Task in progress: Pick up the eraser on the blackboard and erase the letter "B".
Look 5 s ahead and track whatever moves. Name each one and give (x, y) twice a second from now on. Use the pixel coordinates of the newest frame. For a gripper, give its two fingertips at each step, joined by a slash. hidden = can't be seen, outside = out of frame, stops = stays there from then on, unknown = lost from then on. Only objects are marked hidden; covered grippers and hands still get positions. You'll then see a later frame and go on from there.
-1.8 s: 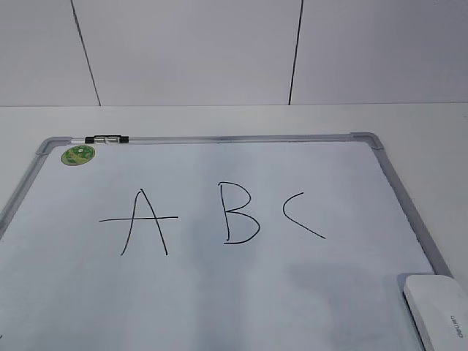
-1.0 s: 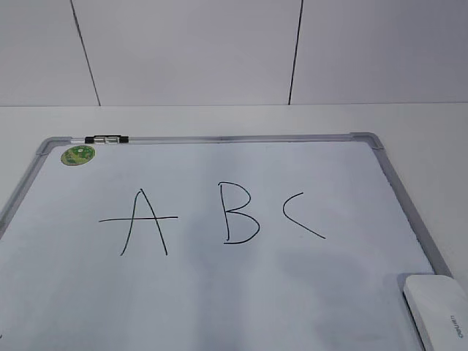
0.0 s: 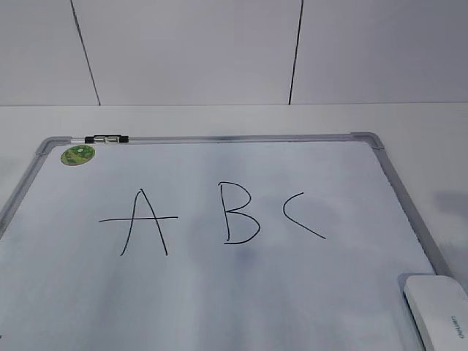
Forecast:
robot's left gripper: outside outside (19, 181)/(37, 182) (32, 193)/(49, 194) (35, 198)/(52, 199) (41, 198)/(45, 198) (42, 198)/(46, 199) stops

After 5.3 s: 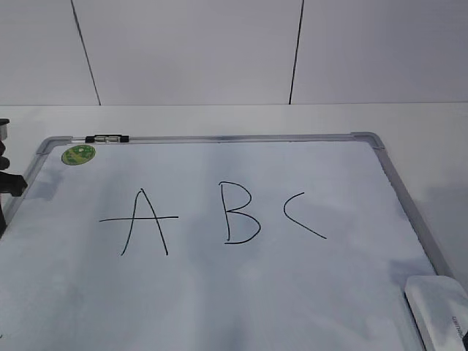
white board eraser: (448, 323) (448, 323) (448, 323) (448, 323) (448, 323) (448, 323) (448, 323) (448, 323) (448, 312) (430, 264) (354, 188)
robot's right gripper: outside (438, 322)/outside (425, 333)/outside (431, 330)/outside (433, 329)/outside (425, 336)/outside (420, 341)/outside (425, 340)/outside (422, 321)/outside (410, 270)/(460, 269) (324, 177)/(367, 173)

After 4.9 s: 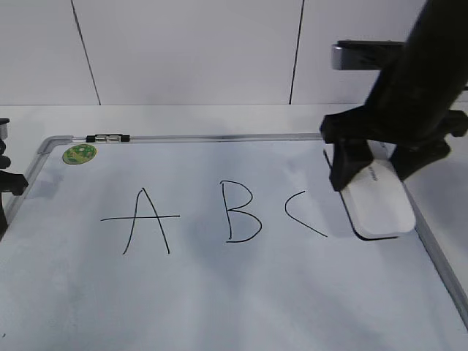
white board eraser: (369, 188) (274, 189) (241, 221) (241, 221) (242, 219) (256, 198) (255, 195) (240, 200) (230, 203) (222, 203) (219, 198)
robot's left gripper: (47, 200)/(48, 200) (47, 200)/(48, 200) (46, 200)/(48, 200) (46, 201)/(48, 201) (46, 201)/(48, 201) (47, 201)/(49, 201) (47, 202)/(49, 202) (43, 206)/(45, 206) (38, 208)/(40, 208) stops
robot's right gripper: (341, 182)/(385, 179) (251, 183)/(290, 176) (218, 217)/(254, 208) (218, 220)/(254, 210) (225, 217)/(260, 204) (248, 191)/(281, 183) (236, 196)/(269, 185) (215, 210)/(248, 196) (200, 214)/(232, 198) (192, 220)/(224, 203) (190, 213)/(222, 199)

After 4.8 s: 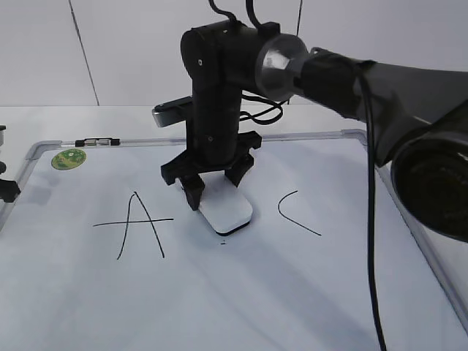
white board eraser: (219, 201) (220, 193) (249, 165) (256, 138) (264, 112) (261, 158) (257, 202) (252, 245) (254, 254) (263, 240) (259, 226)
robot's right gripper: (187, 216)/(218, 200) (198, 202)/(230, 193) (230, 174)/(261, 170) (244, 147)/(276, 143) (234, 101)/(271, 99) (220, 218)/(260, 200) (217, 262)/(253, 242) (218, 274)/(252, 253) (226, 270)/(259, 247) (240, 252)/(272, 228) (230, 232)/(263, 210)

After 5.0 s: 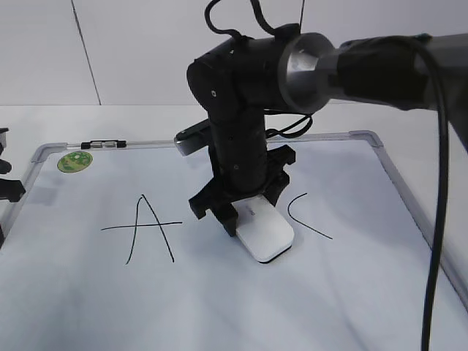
white board eraser: (258, 225) (244, 194) (229, 229) (224, 238) (231, 227) (241, 201) (269, 154) (348, 157) (399, 171) (400, 176) (394, 191)
robot's left gripper: (42, 212)/(44, 212) (42, 213)/(44, 213) (42, 213)/(44, 213) (42, 212)/(44, 212) (42, 212)/(45, 212) (44, 211)/(46, 211) (43, 212)/(45, 212) (42, 212)/(44, 212) (47, 199)/(49, 199) stops
robot's right gripper: (229, 228)/(261, 207) (212, 193)/(247, 174) (195, 225)/(231, 208) (191, 247)/(225, 223) (212, 229)/(245, 211) (217, 213)/(251, 199) (238, 154)/(272, 145) (346, 135)/(383, 131) (367, 166)/(404, 163) (372, 171)/(409, 166) (364, 190)/(400, 185)

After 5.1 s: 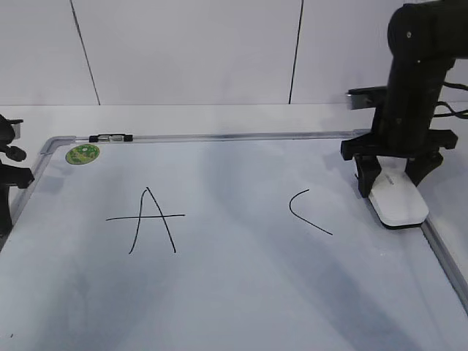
robot's left gripper: (49, 200)/(51, 200) (49, 200)/(51, 200) (49, 200)/(51, 200) (49, 200)/(51, 200) (49, 200)/(51, 201) (49, 200)/(51, 201) (49, 200)/(51, 201) (47, 178)/(63, 180) (40, 174)/(60, 175) (4, 114)/(25, 116) outside
robot's right gripper: (364, 192)/(400, 187) (370, 194)/(405, 188) (364, 195)/(399, 190) (365, 196)/(400, 191) (362, 199)/(403, 192) (359, 179)/(398, 174) (354, 150)/(392, 147) (370, 87)/(413, 88) (401, 19)/(450, 24) outside outside

